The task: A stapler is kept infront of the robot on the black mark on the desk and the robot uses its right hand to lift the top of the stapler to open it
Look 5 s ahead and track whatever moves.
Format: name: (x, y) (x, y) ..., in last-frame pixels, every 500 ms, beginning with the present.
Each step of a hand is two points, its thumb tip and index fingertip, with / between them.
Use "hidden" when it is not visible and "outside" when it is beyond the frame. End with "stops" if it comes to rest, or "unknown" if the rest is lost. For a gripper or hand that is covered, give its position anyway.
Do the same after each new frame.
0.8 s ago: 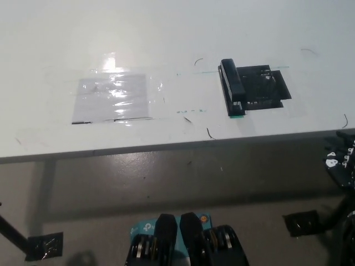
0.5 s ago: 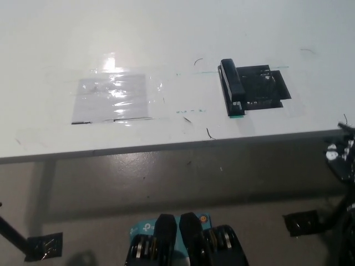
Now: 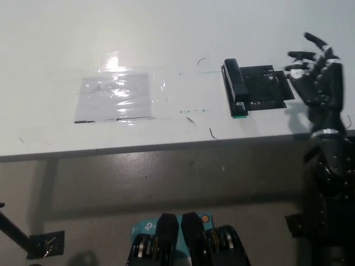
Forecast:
black stapler: (235, 88) (234, 88) (233, 88) (233, 87) (233, 85) (231, 76) (229, 65) (229, 62) (231, 67) (233, 82) (234, 88)
right robot hand: (287, 76)/(306, 34) (265, 96)/(283, 75) (247, 113)/(264, 109) (239, 108)/(253, 103) (226, 85)/(241, 81) (223, 54)/(239, 52) (223, 29)/(237, 25) (222, 17)/(235, 12) (230, 32)/(241, 23) (262, 89)/(276, 75) (294, 117)/(309, 95)
left robot hand: outside outside (7, 203)/(2, 214) (7, 203)/(1, 214) (6, 205)/(1, 216) (7, 211)/(0, 228) (7, 212)/(1, 240) stops

